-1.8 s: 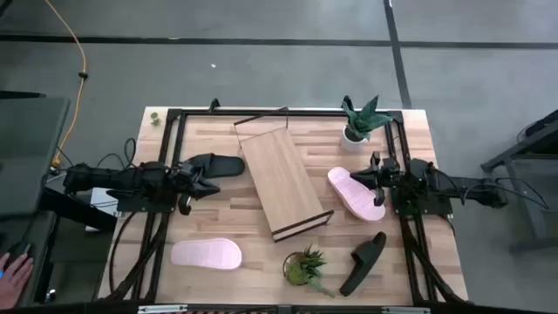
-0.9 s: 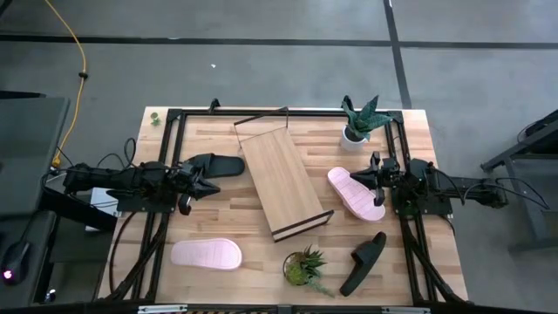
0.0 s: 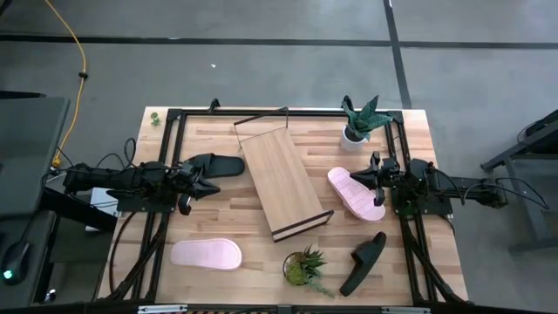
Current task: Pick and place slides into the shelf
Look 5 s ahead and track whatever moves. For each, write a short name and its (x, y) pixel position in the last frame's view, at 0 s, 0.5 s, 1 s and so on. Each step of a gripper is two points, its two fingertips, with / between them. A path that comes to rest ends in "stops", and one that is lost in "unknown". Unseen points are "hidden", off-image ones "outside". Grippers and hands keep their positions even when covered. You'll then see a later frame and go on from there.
robot's right gripper: (349, 176)/(349, 176) (349, 176)/(349, 176) (349, 175)/(349, 175) (349, 176)/(349, 176) (349, 176)/(349, 176) (349, 176)/(349, 176) (349, 175)/(349, 175) (349, 176)/(349, 176) (349, 176)/(349, 176) (350, 173)/(350, 173) (352, 162)/(352, 162)

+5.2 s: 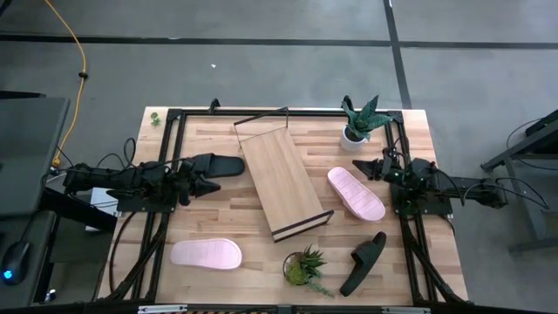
robot's left gripper: (221, 188)/(221, 188) (219, 186)/(219, 186) (205, 164)/(205, 164) (212, 170)/(212, 170) (221, 208)/(221, 208) (223, 223)/(223, 230) (228, 226)/(229, 235) (230, 230)/(230, 240) (233, 234)/(232, 244) (227, 245)/(225, 255) (227, 247)/(225, 255)

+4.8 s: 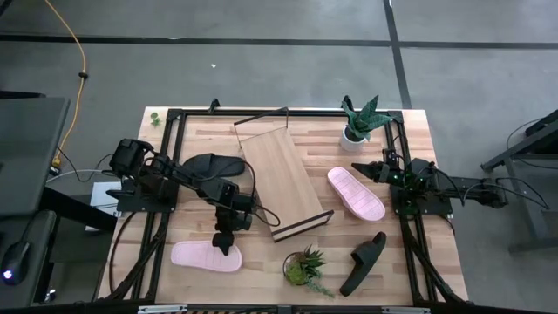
pink slide sandal: (207, 256) (206, 259) (204, 260) (207, 254) (221, 234) (239, 194) (260, 160) (269, 160) (268, 158) (262, 153) (274, 153)
robot's left gripper: (227, 245)/(225, 255) (226, 249)/(225, 254) (221, 253)/(221, 255) (221, 248)/(221, 250) (232, 220)/(232, 223) (241, 181)/(241, 184) (253, 149)/(253, 153) (263, 148)/(263, 152) (263, 145)/(264, 148) (258, 140)/(260, 143) (269, 141)/(271, 145)

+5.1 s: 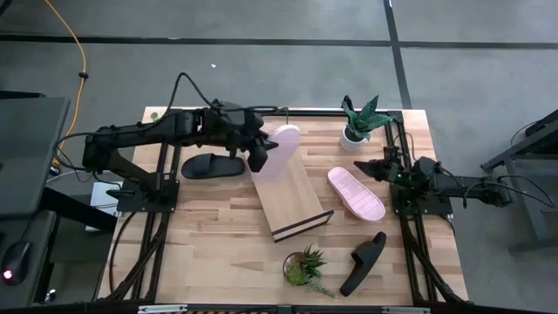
pink slide sandal: (276, 153) (293, 160) (309, 166) (314, 168) (312, 166) (306, 180) (300, 178) (297, 176) (298, 176) (303, 174) (311, 167)
robot's left gripper: (276, 141)/(277, 144) (292, 150)/(290, 154) (306, 155)/(304, 159) (307, 146)/(305, 150) (299, 144)/(295, 148) (292, 168)/(288, 172) (284, 173)/(282, 176) (282, 170)/(279, 174) (283, 169)/(280, 173) (285, 167)/(282, 171) (295, 144)/(287, 160)
robot's right gripper: (354, 162)/(354, 162) (362, 163)/(357, 163) (366, 163)/(360, 162) (359, 147)/(358, 140) (352, 153)/(350, 144) (357, 164)/(350, 161) (335, 174)/(331, 176) (321, 171)/(316, 173) (317, 172)/(310, 174) (315, 171)/(311, 172) (316, 169)/(316, 169)

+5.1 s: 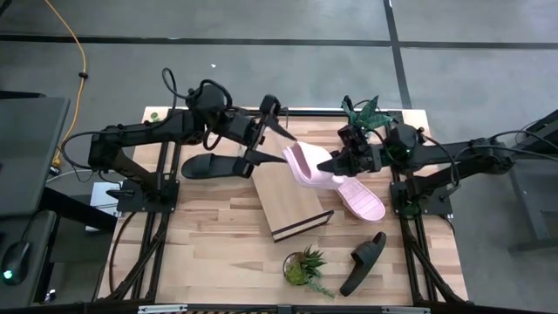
pink slide sandal: (313, 166) (335, 164) (323, 177) (304, 172) (293, 159) (287, 145) (280, 143) (273, 141) stops
robot's left gripper: (296, 139)/(288, 158) (288, 110)/(284, 132) (272, 149)/(269, 160) (257, 165)/(256, 168) (247, 159)/(247, 159) stops
robot's right gripper: (317, 169)/(317, 169) (331, 167)/(331, 167) (317, 183)/(317, 183) (298, 178)/(298, 178) (285, 163)/(285, 163) (277, 150)/(277, 150) (268, 150)/(268, 150) (261, 148)/(261, 148) (261, 142)/(261, 142) stops

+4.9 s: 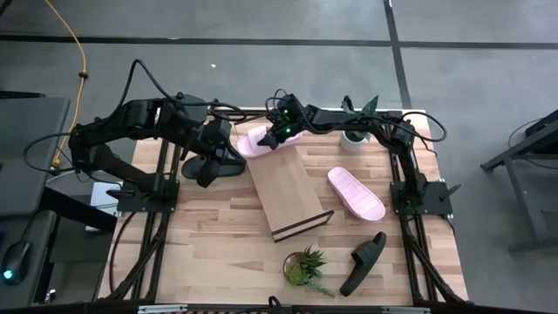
robot's left gripper: (245, 163)/(245, 163) (245, 162)/(245, 163) (245, 162)/(245, 163) (245, 162)/(245, 163) (245, 163)/(245, 163) (245, 163)/(245, 163) (245, 163)/(245, 163) (240, 165)/(240, 165) (240, 165)/(240, 165) (231, 159)/(231, 159) (229, 170)/(230, 169)

